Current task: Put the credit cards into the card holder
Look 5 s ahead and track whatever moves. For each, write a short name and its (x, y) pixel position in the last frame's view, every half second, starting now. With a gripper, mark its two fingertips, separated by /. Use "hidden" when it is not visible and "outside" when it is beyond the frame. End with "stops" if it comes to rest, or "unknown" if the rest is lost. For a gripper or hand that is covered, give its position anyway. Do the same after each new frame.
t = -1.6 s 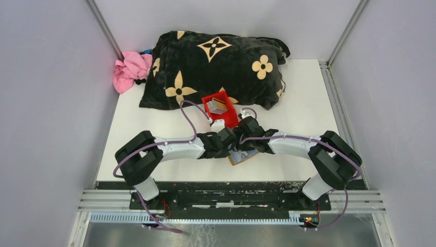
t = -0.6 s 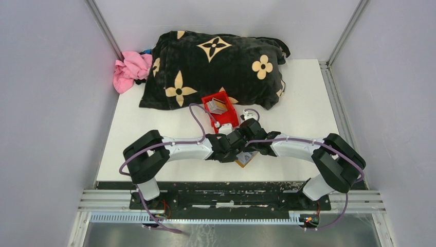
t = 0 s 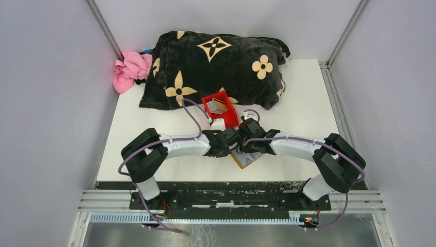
gold credit card: (219, 105) (219, 105) (219, 105) hidden hidden hidden (218, 108) (218, 108) (218, 106) (223, 109) (234, 124)
robot's left gripper: (223, 152)/(223, 152) (215, 158)/(215, 158) (203, 147)/(205, 146) (192, 128)/(200, 123) (197, 126)/(202, 121) (201, 123)/(206, 119) (204, 124)/(208, 121) (203, 123)/(208, 120) (202, 122)/(207, 119) (199, 119)/(205, 115) (201, 119)/(208, 115)
robot's right gripper: (238, 149)/(246, 149) (238, 150)/(247, 149) (227, 134)/(239, 130) (212, 108)/(226, 103) (210, 103)/(223, 99) (210, 105)/(221, 103) (210, 107)/(218, 106) (210, 106)/(215, 105) (210, 103)/(212, 103) (224, 101)/(224, 101) (239, 112)/(239, 112)

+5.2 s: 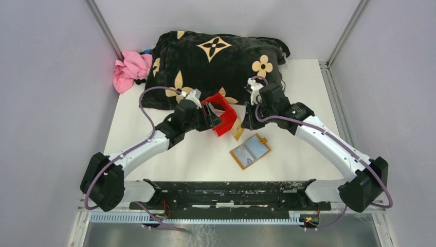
tan card holder with clear pockets: (250, 151) (250, 151) (250, 151) (250, 151) (250, 151) (250, 151) (250, 151) (249, 152) (243, 152) (239, 153) (236, 154)
gold credit card: (237, 130) (237, 140) (234, 145) (230, 147) (229, 153) (238, 160) (239, 159) (236, 157) (231, 154) stops
robot's left gripper: (215, 123)/(222, 121) (221, 136)/(227, 136) (226, 139)/(231, 140) (230, 142)/(230, 142) (226, 148)/(226, 148) (237, 157)/(237, 157) (239, 153)/(239, 153) (233, 152)/(233, 152) (225, 146)/(225, 146) (224, 143)/(224, 143) (230, 150)/(230, 150)
robot's right gripper: (241, 126)/(241, 126) (244, 138)/(244, 138) (240, 140)/(240, 140) (238, 140)/(238, 140) (241, 137)/(244, 139) (264, 139)/(266, 139) (272, 141)/(272, 141) (268, 147)/(268, 147) (259, 151)/(259, 151) (254, 154)/(254, 154) (254, 154)/(254, 154)

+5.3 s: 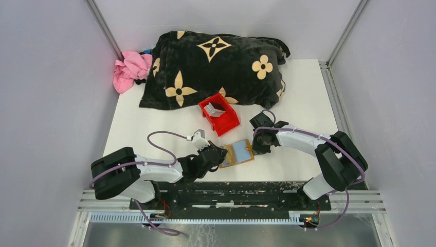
gold credit card: (228, 155) (228, 154) (228, 154) (229, 154) (229, 154) (230, 153) (230, 153) (232, 153) (238, 153) (240, 153) (236, 155)
robot's left gripper: (226, 150)/(226, 150) (225, 150)/(225, 150) (227, 149)/(227, 149) (228, 150)/(228, 150) (228, 150)/(228, 150) (229, 150)/(229, 150) (230, 150)/(230, 150) (232, 150)/(232, 150) (237, 151)/(237, 151) (236, 153)/(239, 151) (225, 157)/(232, 154)

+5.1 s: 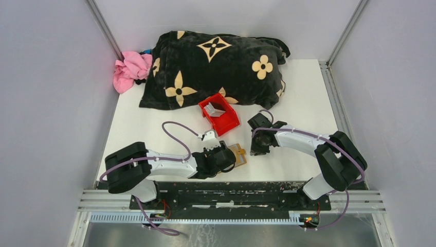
robot's left gripper: (223, 156)/(231, 154) (223, 151)/(226, 151) (222, 155)/(222, 155) (228, 157)/(228, 157) (225, 154)/(226, 154) (211, 143)/(219, 141) (190, 139)/(208, 132) (187, 133)/(198, 126) (190, 128)/(199, 123) (193, 126)/(201, 120) (196, 124)/(204, 118)
robot's right gripper: (252, 153)/(254, 154) (254, 156)/(257, 156) (250, 155)/(252, 155) (250, 156)/(252, 156) (250, 156)/(252, 156) (246, 136)/(250, 135) (225, 96)/(244, 92) (210, 99)/(221, 95) (211, 104)/(222, 100) (208, 104)/(218, 101) (208, 106)/(214, 105)

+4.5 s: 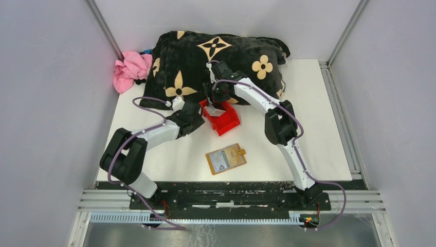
black credit card: (217, 106) (217, 108) (217, 108) (219, 109) (223, 111) (231, 122) (233, 146) (225, 149) (225, 149) (226, 147) (230, 144)
robot's left gripper: (193, 126)/(201, 120) (197, 123)/(204, 118) (198, 123)/(205, 117) (198, 121)/(205, 116) (195, 117)/(202, 111) (204, 114)/(212, 111) (216, 133)/(222, 133) (220, 142)/(224, 143) (223, 147)/(224, 147) (224, 144)/(224, 144) (229, 142)/(229, 142)
robot's right gripper: (208, 104)/(218, 102) (207, 107)/(214, 105) (207, 107)/(212, 106) (213, 107)/(213, 107) (223, 106)/(223, 106) (232, 116)/(232, 116) (237, 140)/(237, 140) (230, 140)/(230, 140) (228, 139)/(228, 139) (229, 132)/(235, 134) (235, 135)/(241, 136)

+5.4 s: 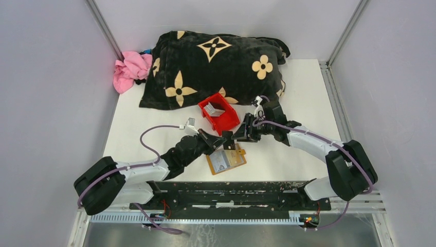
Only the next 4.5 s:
black credit card: (228, 140) (230, 139) (230, 140) (234, 144) (238, 148) stops
robot's left gripper: (226, 138)/(226, 138) (228, 137)/(228, 137) (220, 144)/(223, 140) (218, 156)/(220, 154) (216, 159)/(217, 159) stops
robot's right gripper: (232, 137)/(237, 139) (232, 139)/(232, 139) (232, 139)/(232, 139) (237, 149)/(237, 149) (241, 151)/(241, 151) (243, 148)/(243, 148) stops

